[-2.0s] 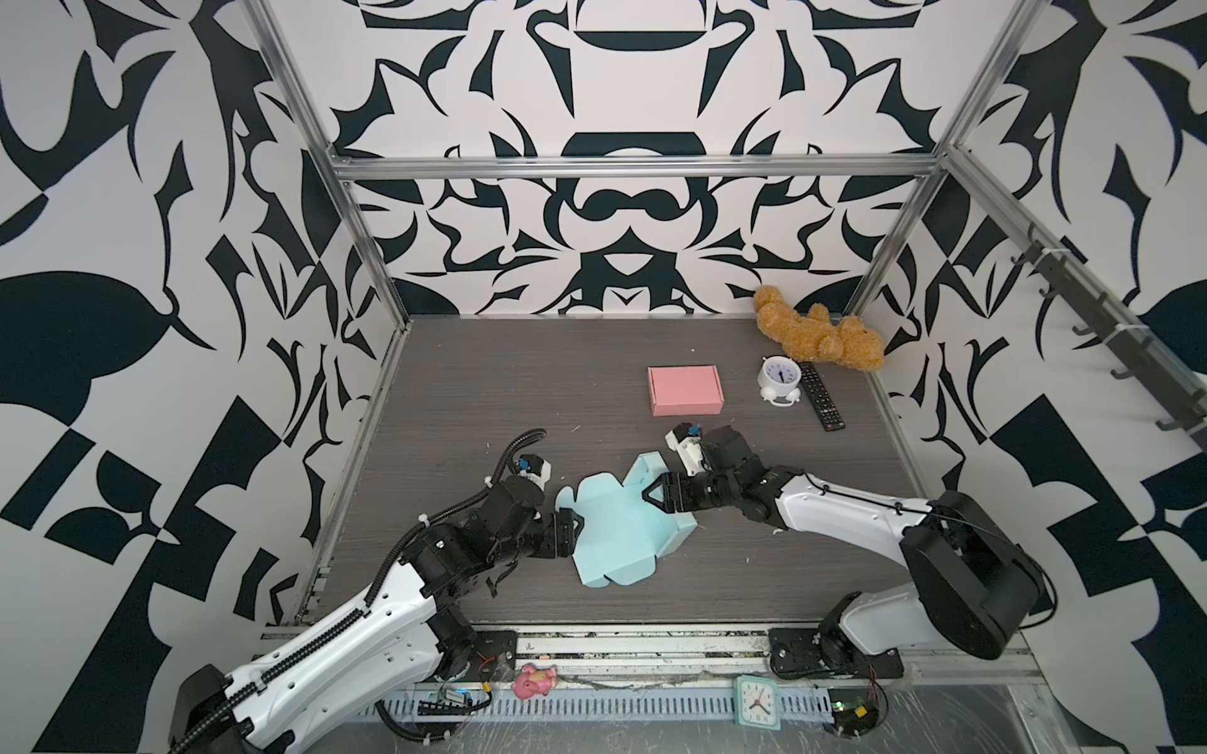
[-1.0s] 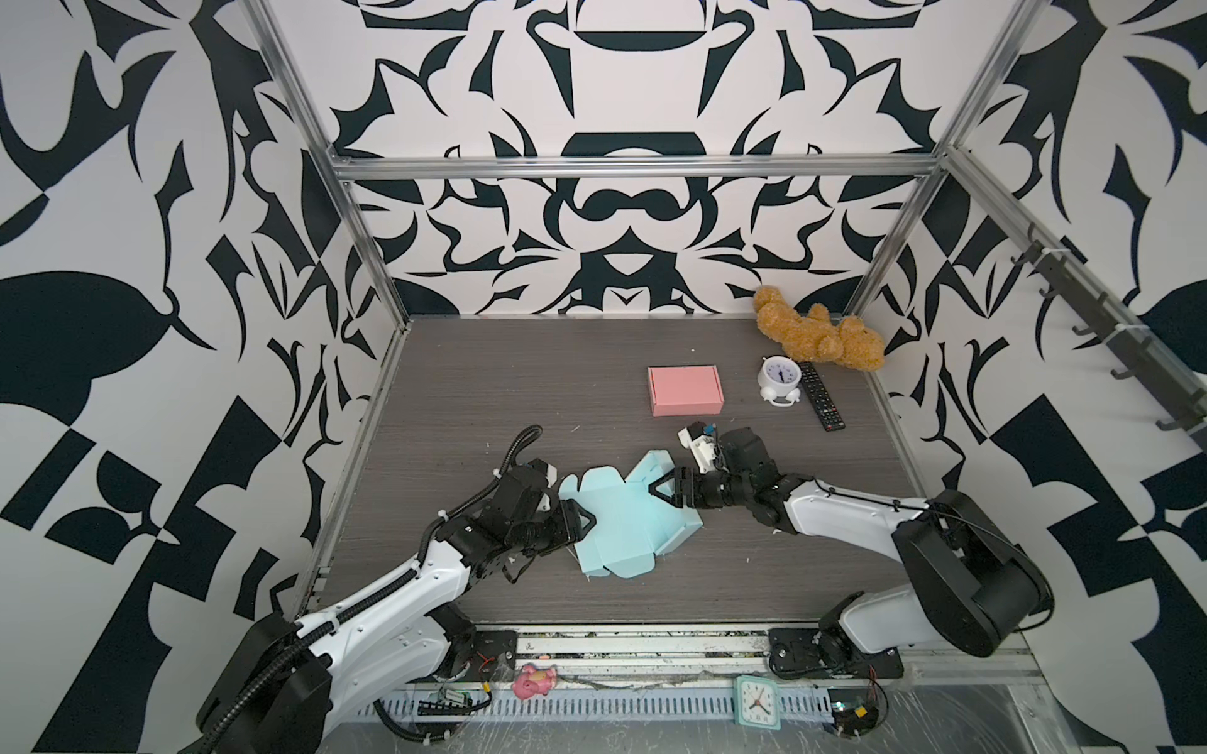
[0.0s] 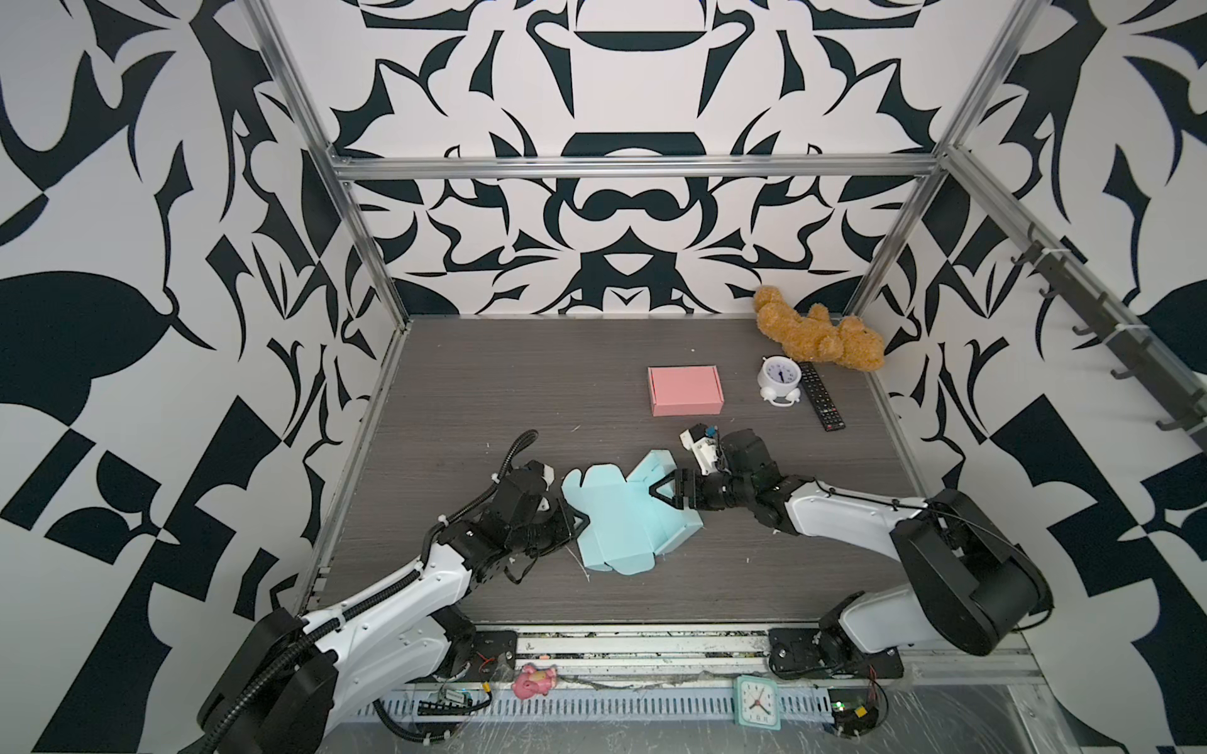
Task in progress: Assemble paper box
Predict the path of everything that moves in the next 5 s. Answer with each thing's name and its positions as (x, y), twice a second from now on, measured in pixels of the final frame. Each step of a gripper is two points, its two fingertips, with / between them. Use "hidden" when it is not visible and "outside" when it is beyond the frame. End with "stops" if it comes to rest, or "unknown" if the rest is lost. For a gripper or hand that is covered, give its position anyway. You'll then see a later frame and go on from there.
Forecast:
light blue paper box: (630, 515) (630, 515) (623, 512) (617, 509) (622, 515) (624, 528) (626, 532) (624, 533) (622, 537) (622, 526) (626, 510)
left gripper: (588, 518)/(579, 533) (588, 518)/(579, 532) (590, 505)/(584, 516) (592, 492)/(588, 501) (600, 492)/(596, 498) (603, 498)/(600, 503) (605, 500)/(601, 506) (605, 501)/(602, 507) (600, 501)/(596, 507) (597, 498)/(592, 506) (592, 486)/(586, 500)
right gripper: (649, 490)/(675, 507) (658, 490)/(685, 511) (672, 483)/(698, 510) (686, 475)/(711, 509) (685, 451)/(666, 479) (654, 464)/(641, 498) (650, 472)/(638, 494) (649, 477)/(637, 490) (637, 474)/(639, 490) (644, 467)/(651, 484) (658, 465)/(660, 481)

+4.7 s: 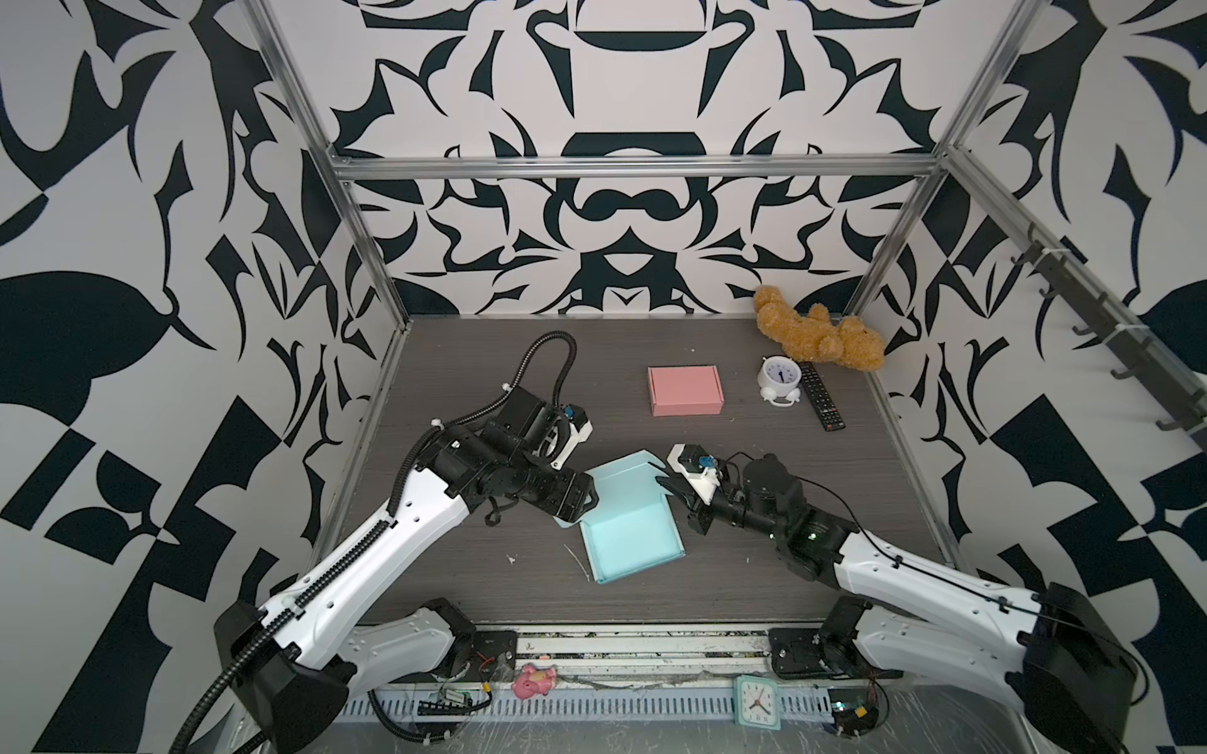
light blue paper box: (626, 516) (625, 506) (624, 496) (625, 493) (626, 490) (628, 489) (629, 489) (630, 488) (630, 485) (625, 478) (615, 469)
left gripper: (596, 496)/(590, 507) (589, 479)/(583, 495) (583, 462)/(575, 483) (596, 462)/(584, 480) (588, 464)/(579, 479) (587, 465)/(579, 479) (586, 466)/(579, 479) (585, 467)/(579, 478) (584, 464)/(579, 476) (582, 457)/(578, 469) (577, 446)/(574, 459)
right gripper: (653, 464)/(658, 481) (661, 467)/(662, 481) (670, 469)/(666, 481) (670, 467)/(666, 476) (671, 464)/(668, 473) (672, 462)/(668, 472) (673, 460)/(669, 470) (674, 457)/(670, 468) (674, 451)/(671, 462) (669, 441)/(667, 453) (658, 436)/(655, 449)

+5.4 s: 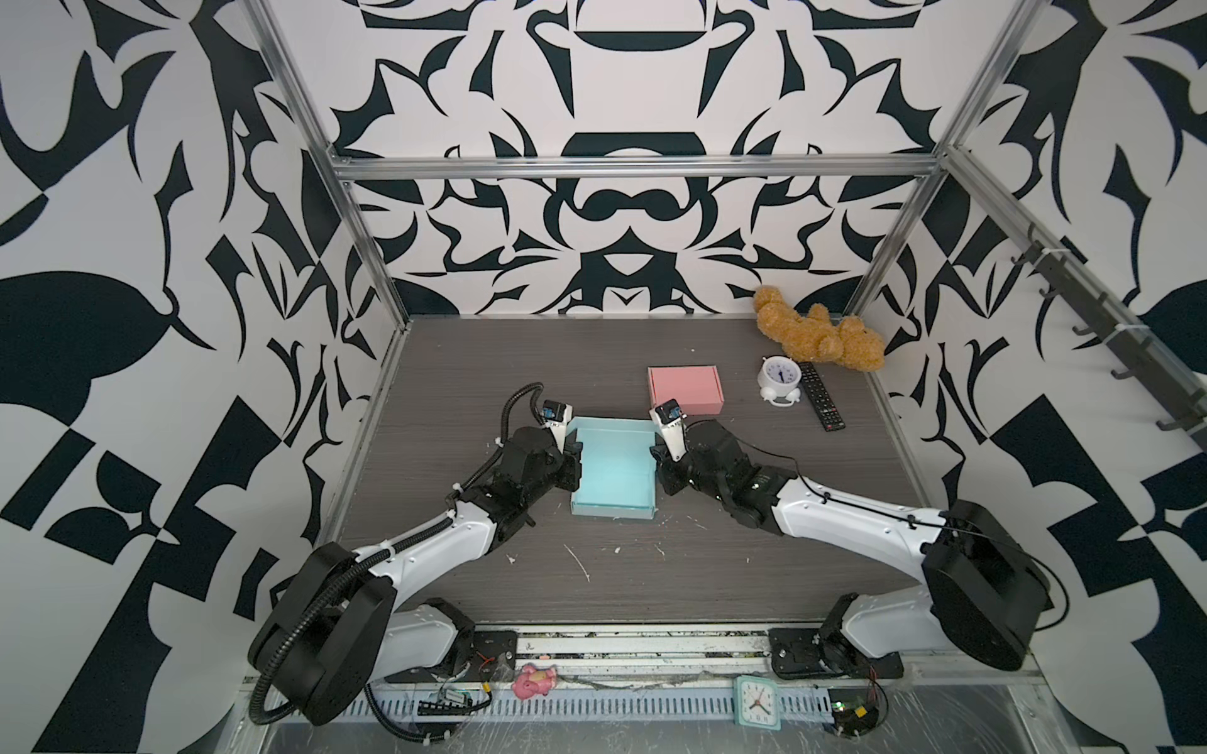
light blue paper box: (615, 467) (622, 467) (629, 468) (636, 471) (645, 471) stops
left gripper: (579, 449)/(575, 464) (587, 458)/(585, 474) (596, 467)/(594, 484) (603, 473)/(602, 488) (612, 475)/(612, 490) (617, 477)/(617, 492) (615, 477)/(619, 493) (605, 471)/(631, 495) (608, 486)/(631, 500) (610, 477)/(623, 488) (610, 460)/(615, 472)
right gripper: (656, 437)/(653, 451) (659, 438)/(656, 452) (664, 443)/(660, 456) (671, 462)/(668, 473) (680, 470)/(677, 481) (690, 472)/(685, 484) (703, 467)/(694, 480) (691, 455)/(692, 470) (688, 449)/(692, 463) stops

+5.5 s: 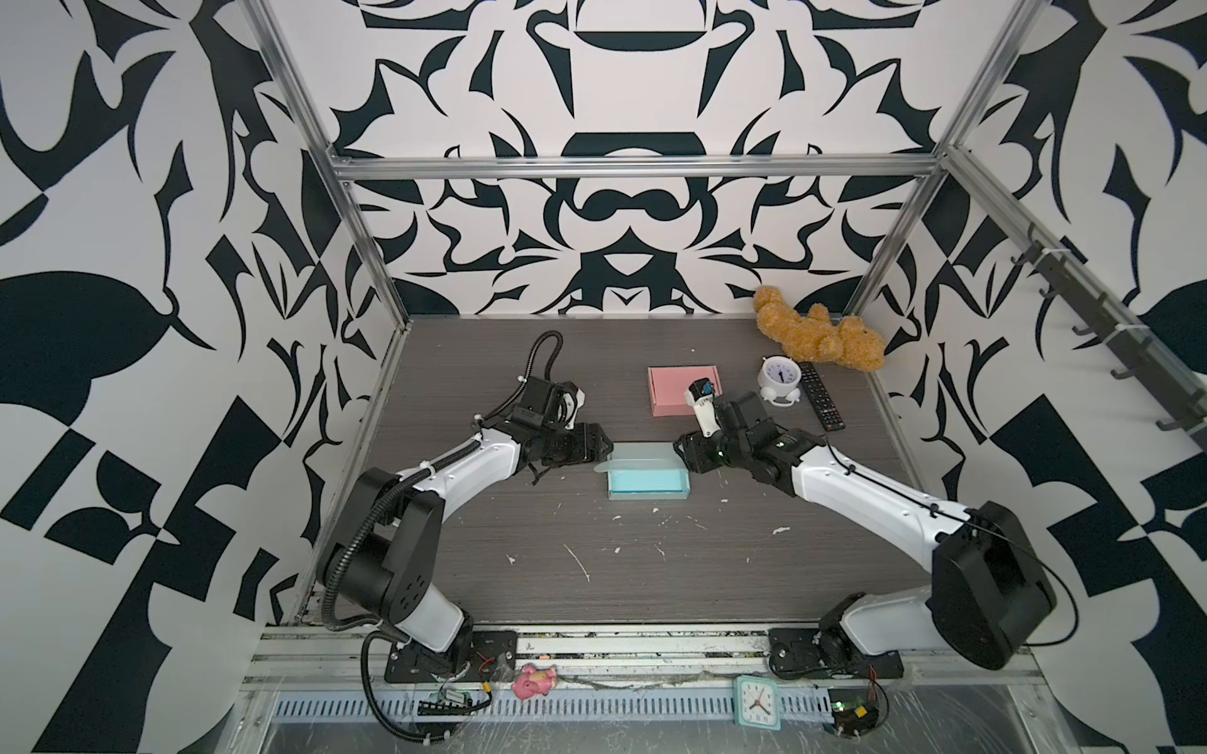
left gripper: (611, 445)/(607, 456) (616, 451)/(610, 462) (617, 459)/(611, 470) (617, 465)/(610, 476) (616, 468)/(609, 480) (613, 472)/(607, 485) (613, 474)/(608, 487) (618, 478)/(611, 492) (622, 482)/(615, 497) (626, 489)/(619, 504) (628, 498)/(623, 513)
right gripper: (677, 443)/(681, 456) (676, 451)/(682, 464) (678, 457)/(683, 470) (678, 464)/(685, 477) (677, 470)/(685, 483) (677, 474)/(684, 487) (675, 477)/(683, 490) (678, 479)/(686, 493) (680, 480)/(689, 495) (678, 488)/(688, 503) (673, 502)/(684, 517)

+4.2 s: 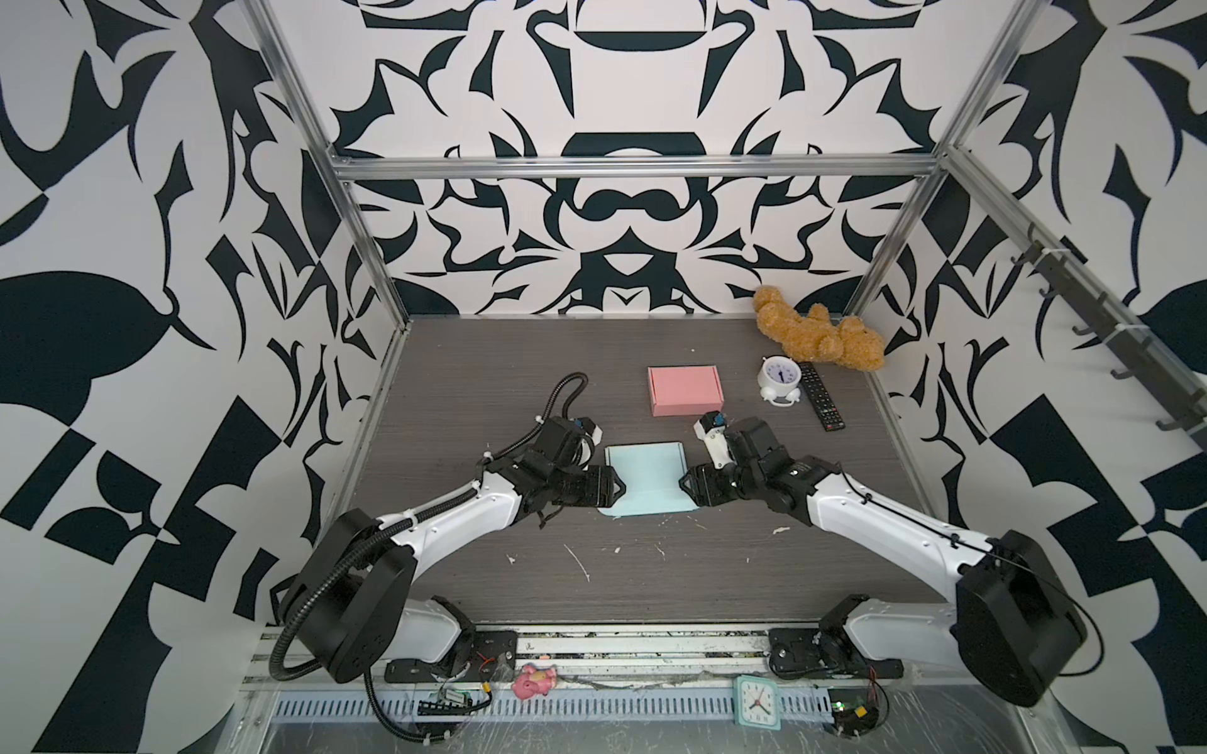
right gripper: (681, 481)/(690, 496) (676, 495)/(686, 510) (671, 502)/(683, 517) (668, 504)/(680, 519) stops

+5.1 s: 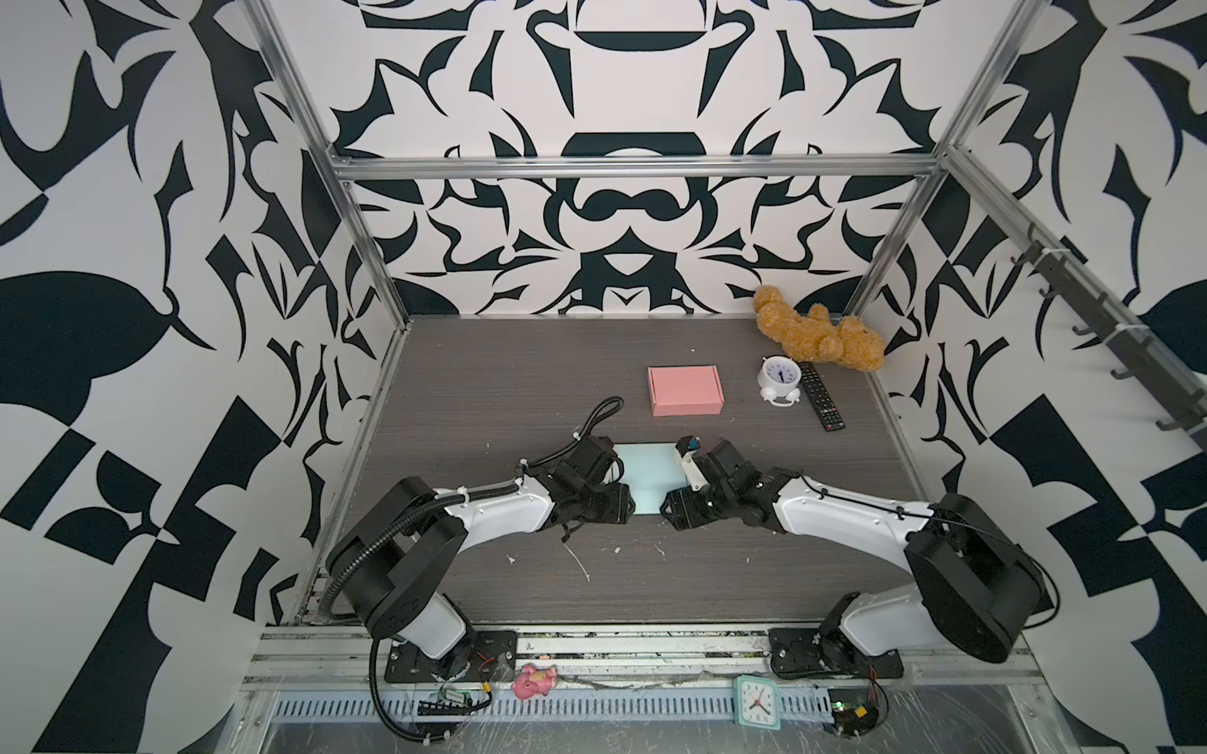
left gripper: (634, 501)/(628, 516) (631, 487)/(624, 503) (628, 473)/(621, 490) (637, 424)/(630, 435) (641, 435)/(632, 445) (633, 454)/(624, 463) (627, 461)/(619, 473) (619, 476)/(609, 488) (615, 487)/(604, 500) (617, 494)/(606, 507) (618, 500)/(607, 513)

